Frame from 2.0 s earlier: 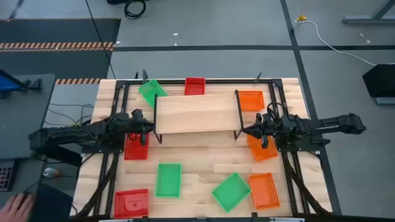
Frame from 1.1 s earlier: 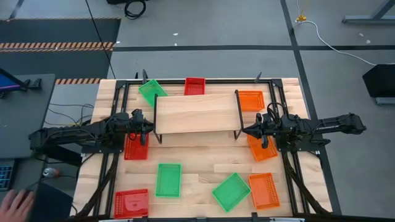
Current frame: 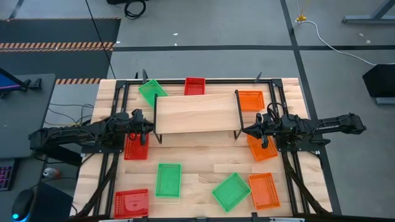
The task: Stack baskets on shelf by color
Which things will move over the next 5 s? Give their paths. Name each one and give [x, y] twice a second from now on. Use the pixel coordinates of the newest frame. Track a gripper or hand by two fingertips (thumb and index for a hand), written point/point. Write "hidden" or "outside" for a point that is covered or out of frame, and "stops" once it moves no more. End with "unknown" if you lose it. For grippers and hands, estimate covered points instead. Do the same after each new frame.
robot's left gripper: [159, 126]/[159, 127] [159, 126]/[159, 127] [160, 123]/[160, 124] [164, 103]/[164, 104] [177, 95]/[177, 96] [177, 93]/[177, 93] [170, 109]/[171, 110] [153, 131]/[156, 136] [160, 140]/[166, 141] [174, 156]/[177, 161] [172, 143]/[175, 149]
robot's right gripper: [242, 130]/[242, 129] [242, 130]/[242, 129] [242, 130]/[242, 129] [244, 119]/[244, 118] [242, 103]/[242, 103] [233, 79]/[233, 79] [232, 87]/[232, 87] [238, 101]/[239, 100] [245, 106]/[248, 104] [247, 109]/[249, 106] [250, 111]/[252, 109]

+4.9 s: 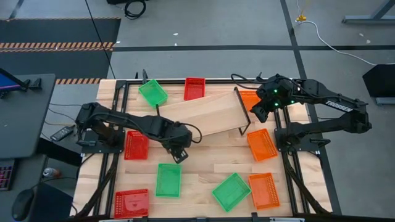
robot's left gripper: [175, 144]/[179, 149] [169, 137]/[171, 143] [166, 131]/[168, 136] [183, 128]/[186, 133] [201, 115]/[204, 121] [206, 111]/[210, 117] [193, 110]/[197, 116] stops
robot's right gripper: [250, 112]/[252, 109] [250, 111]/[252, 108] [250, 112]/[252, 109] [256, 122]/[258, 119] [262, 135]/[265, 132] [263, 152]/[270, 147] [263, 164]/[270, 158] [270, 161]/[271, 151] [269, 163]/[268, 153] [268, 166]/[268, 165] [263, 154]/[263, 153]

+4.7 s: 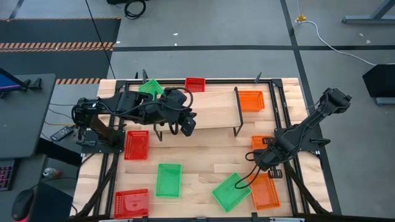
orange plastic basket: [263, 150] [260, 133] [248, 115] [236, 110] [229, 109] stops
robot's left gripper: [192, 110]/[196, 114] [192, 110]/[196, 114] [192, 110]/[197, 114] [190, 109]/[194, 114] [185, 108]/[189, 112] [166, 122]/[169, 127] [160, 136]/[162, 143] [137, 142]/[138, 149] [132, 146]/[134, 153] [132, 150]/[133, 157] [134, 156]/[135, 163]
robot's right gripper: [266, 163]/[266, 163] [264, 147]/[264, 147] [247, 126]/[247, 126] [230, 119]/[230, 118] [228, 120]/[228, 119] [228, 124]/[229, 118] [237, 118]/[239, 111] [245, 114]/[248, 107] [251, 118]/[255, 112] [254, 122]/[258, 117] [255, 125]/[259, 120]

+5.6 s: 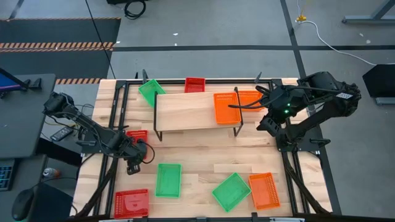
red plastic basket: [136, 145] [141, 134] [148, 120] [169, 111] [193, 107] [193, 109] stops
robot's left gripper: [137, 159]/[138, 162] [135, 157]/[135, 157] [144, 138]/[144, 138] [176, 123]/[176, 124] [194, 123]/[194, 123] [194, 122]/[194, 124] [193, 120]/[194, 124] [185, 111]/[186, 116] [200, 121]/[202, 126] [171, 142]/[171, 148] [159, 160]/[160, 166]
robot's right gripper: [257, 130]/[260, 124] [258, 130]/[260, 124] [258, 132]/[260, 125] [261, 127]/[263, 122] [268, 120]/[270, 115] [269, 121]/[271, 116] [270, 123]/[271, 118] [270, 123]/[271, 118] [255, 117]/[257, 111] [240, 117]/[241, 112] [234, 135]/[234, 131]

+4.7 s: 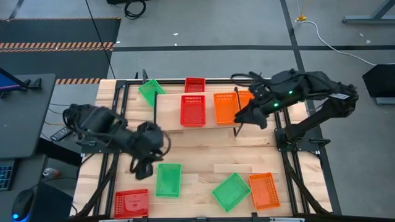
hand on the left: outside outside outside outside outside [110, 216]/[104, 208] [106, 208]/[100, 198] [117, 203]/[110, 193] [123, 201]/[116, 191] [127, 204]/[122, 194] outside
robot's left gripper: [163, 154]/[163, 160] [159, 160]/[160, 166] [163, 105]/[165, 108] [149, 61]/[152, 64] [143, 52]/[145, 53] [140, 51]/[142, 53] [134, 50]/[137, 51] [136, 50]/[140, 51] [139, 55]/[143, 57] [147, 60]/[151, 62] [145, 73]/[149, 75]
robot's right gripper: [234, 122]/[235, 118] [236, 134]/[235, 129] [246, 130]/[245, 124] [251, 104]/[251, 98] [250, 84]/[253, 79] [250, 79]/[254, 75] [254, 74]/[258, 70] [255, 74]/[259, 70] [255, 76]/[258, 73] [256, 80]/[260, 77] [258, 81]/[261, 78]

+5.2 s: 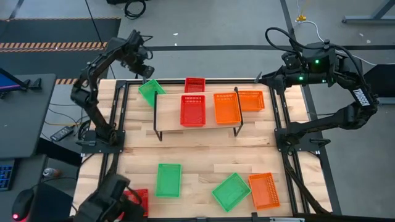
robot's left gripper: [143, 75]/[147, 77] [141, 84]/[145, 86] [144, 85]/[149, 87] [147, 88]/[152, 90] [147, 87]/[151, 90] [142, 83]/[148, 87] [139, 94]/[145, 98] [142, 91]/[142, 91] [143, 73]/[143, 73] [143, 59]/[143, 59] [137, 86]/[140, 90]
robot's right gripper: [258, 81]/[261, 78] [258, 81]/[261, 78] [259, 86]/[261, 83] [259, 88]/[262, 85] [261, 91]/[264, 87] [262, 92]/[265, 88] [260, 92]/[264, 88] [255, 89]/[259, 85] [258, 86]/[261, 83] [259, 84]/[262, 80] [260, 88]/[263, 84]

